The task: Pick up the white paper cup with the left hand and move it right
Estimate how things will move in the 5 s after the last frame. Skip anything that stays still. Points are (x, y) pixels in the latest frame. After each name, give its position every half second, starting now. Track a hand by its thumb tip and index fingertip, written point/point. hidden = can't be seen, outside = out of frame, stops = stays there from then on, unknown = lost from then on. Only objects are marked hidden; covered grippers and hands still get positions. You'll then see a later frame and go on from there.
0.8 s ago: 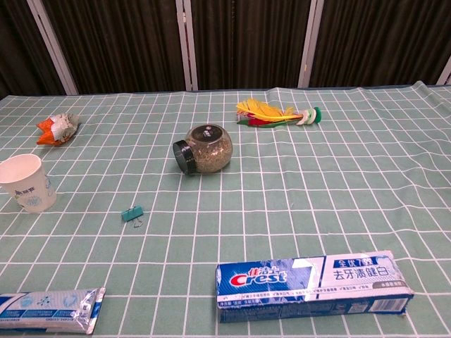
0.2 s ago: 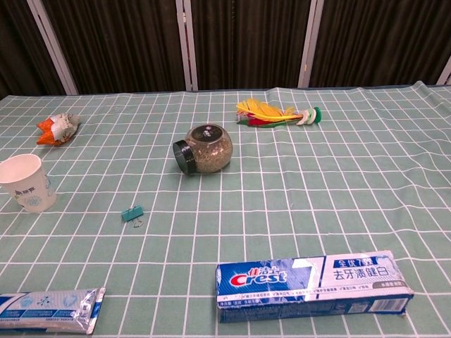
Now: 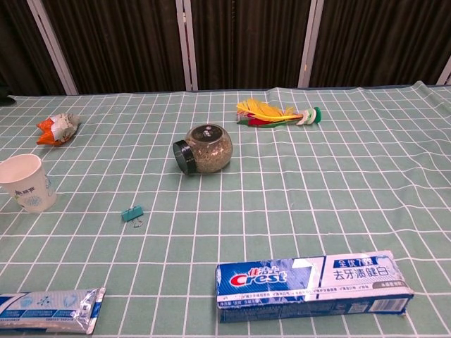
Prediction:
white paper cup: (27, 183) (27, 183) (27, 183) (23, 183) (31, 166) (52, 168) (67, 166) (68, 163) (67, 166) stops
left robot hand: (0, 144)/(16, 101) (0, 190)/(58, 161) (0, 197)/(61, 174) (1, 195)/(49, 161) (30, 184)/(35, 149) (38, 183)/(47, 129) (38, 179)/(60, 113) (41, 174)/(84, 113) (54, 181)/(101, 128) (63, 189)/(91, 153) (74, 183)/(88, 154)

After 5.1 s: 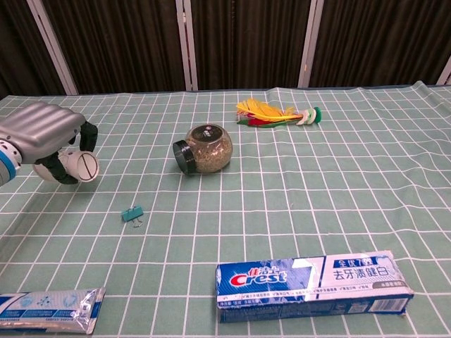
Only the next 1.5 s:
white paper cup: (66, 165) (92, 173) (114, 183) (128, 195)
left robot hand: (77, 182)/(87, 152) (97, 177)/(102, 147) (118, 184)/(121, 154) (126, 196)/(137, 149)

